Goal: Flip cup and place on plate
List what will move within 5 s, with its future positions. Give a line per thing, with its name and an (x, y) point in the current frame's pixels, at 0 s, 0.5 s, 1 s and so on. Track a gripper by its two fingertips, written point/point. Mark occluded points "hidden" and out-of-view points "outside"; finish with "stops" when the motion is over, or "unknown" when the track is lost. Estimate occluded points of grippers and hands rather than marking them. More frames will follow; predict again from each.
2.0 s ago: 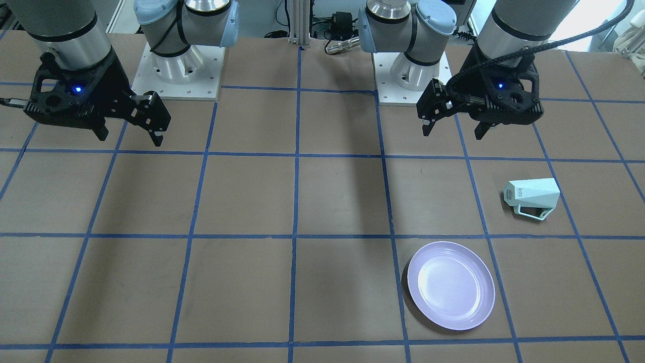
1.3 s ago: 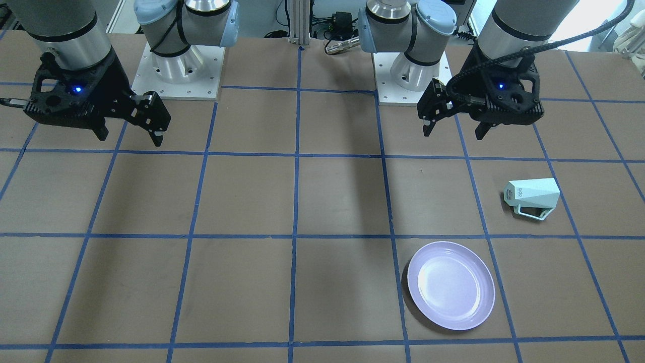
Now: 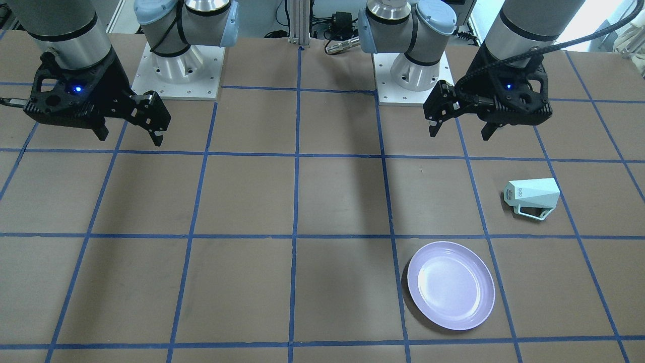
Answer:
robot's left gripper: (481, 138)/(433, 135) (508, 140)/(460, 136) (560, 141)/(513, 135) (603, 141)/(563, 136) (618, 150)/(586, 144) (622, 161)/(596, 153) (614, 170)/(595, 161) (600, 178)/(586, 167) (577, 187)/(569, 175) (563, 190)/(558, 175) (553, 191)/(550, 175)

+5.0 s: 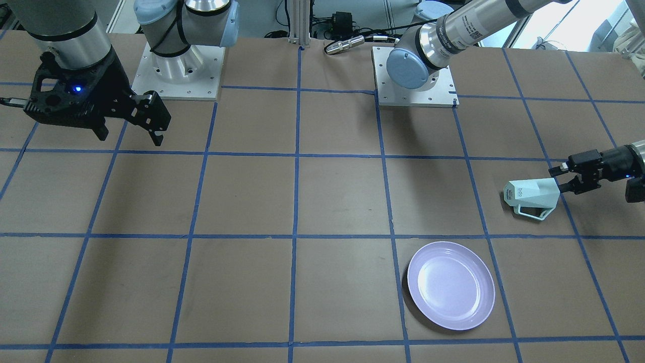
robot's left gripper: (552, 191)/(549, 174) (548, 192)/(546, 174) (544, 194)/(542, 175) (542, 195)/(540, 177) (538, 195)/(537, 178) (535, 196)/(535, 178) (537, 197)/(538, 180) (534, 192)/(534, 187) stops

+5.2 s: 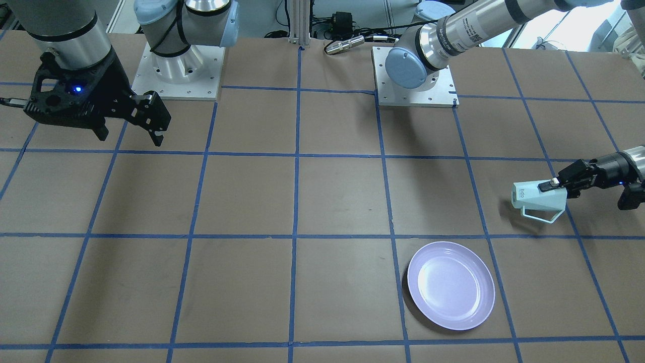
mint green faceted cup: (540, 198) (542, 194) (543, 191) (525, 203) (506, 215) (489, 228) (485, 243) (474, 253) (463, 262) (459, 268) (457, 272)
robot's left gripper: (539, 191)/(539, 189) (542, 187)/(543, 185) (540, 184)/(540, 182) (526, 189)/(525, 187) (503, 203)/(501, 201) (478, 219)/(475, 217) (471, 233)/(466, 231) (462, 246)/(457, 244) (444, 253)/(439, 251) (441, 262)/(436, 260) (439, 269)/(435, 267)

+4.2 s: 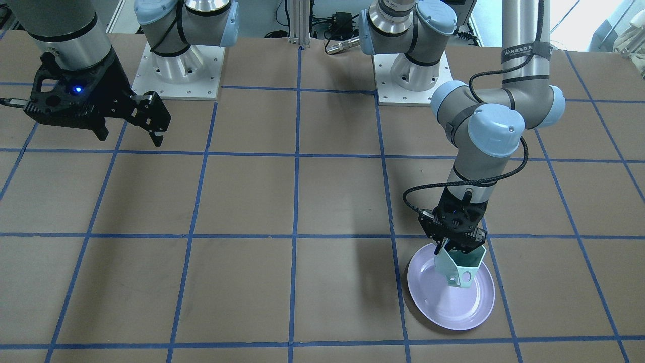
robot's left gripper: (442, 255)/(438, 253) (440, 265)/(436, 264) (438, 269)/(434, 268) (438, 269)/(434, 267) (443, 270)/(426, 264) (454, 271)/(417, 256) (454, 270)/(416, 256) (458, 267)/(419, 253) (469, 265)/(427, 249) (481, 254)/(436, 238) (489, 241)/(441, 227)

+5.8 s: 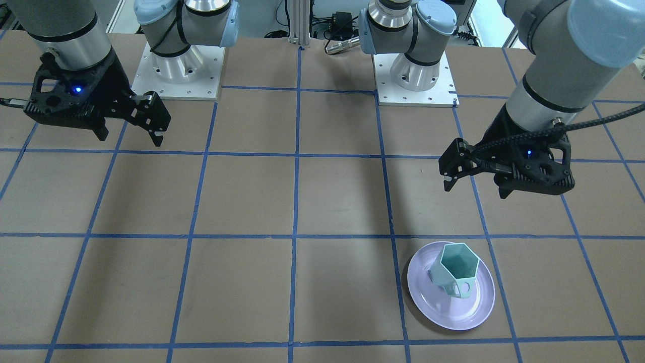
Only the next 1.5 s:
robot's left gripper: (498, 195)/(448, 189) (471, 159)/(421, 155) (451, 143)/(402, 139) (453, 138)/(404, 135)

